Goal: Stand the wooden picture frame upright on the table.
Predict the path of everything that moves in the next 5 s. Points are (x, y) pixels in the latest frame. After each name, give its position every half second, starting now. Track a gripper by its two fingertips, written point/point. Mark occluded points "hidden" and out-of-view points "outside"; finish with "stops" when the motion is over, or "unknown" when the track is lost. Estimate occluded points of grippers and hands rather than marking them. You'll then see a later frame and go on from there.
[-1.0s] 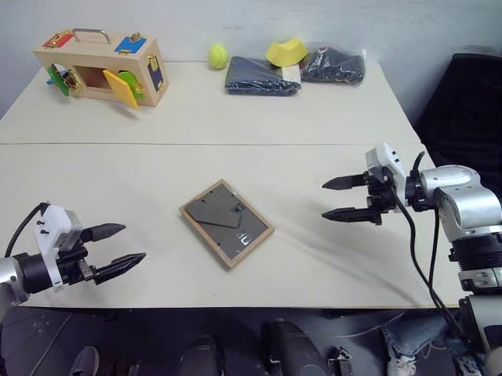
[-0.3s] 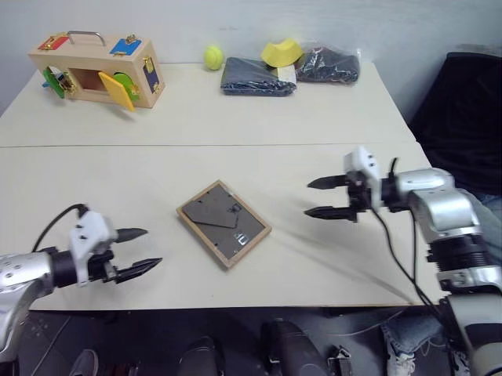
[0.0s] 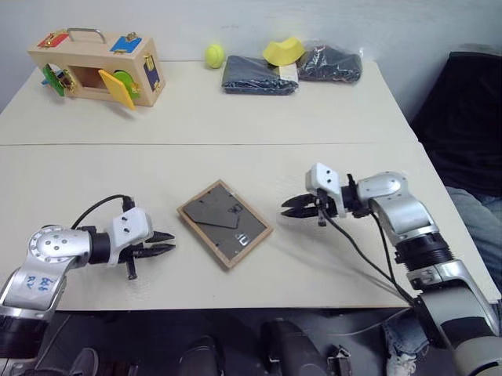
wooden picture frame: (225, 223) (231, 222) (233, 220) (240, 218) (238, 213) (238, 205) (240, 194) (240, 189) (237, 180) stops
left gripper: (175, 237)/(176, 246) (199, 217)/(199, 220) (185, 225)/(189, 232) (219, 231)/(214, 233) (238, 228)/(230, 232) (234, 219)/(231, 222) (234, 210)/(231, 213) (233, 205)/(230, 208) (227, 196)/(224, 200) (220, 193)/(216, 196) (187, 193)/(177, 197)
right gripper: (282, 205)/(281, 213) (267, 239)/(267, 242) (271, 231)/(272, 233) (271, 229)/(272, 232) (267, 230)/(268, 233) (257, 216)/(256, 229) (246, 193)/(240, 220) (247, 177)/(240, 214) (292, 164)/(289, 201) (256, 152)/(256, 166) (254, 157)/(255, 161)

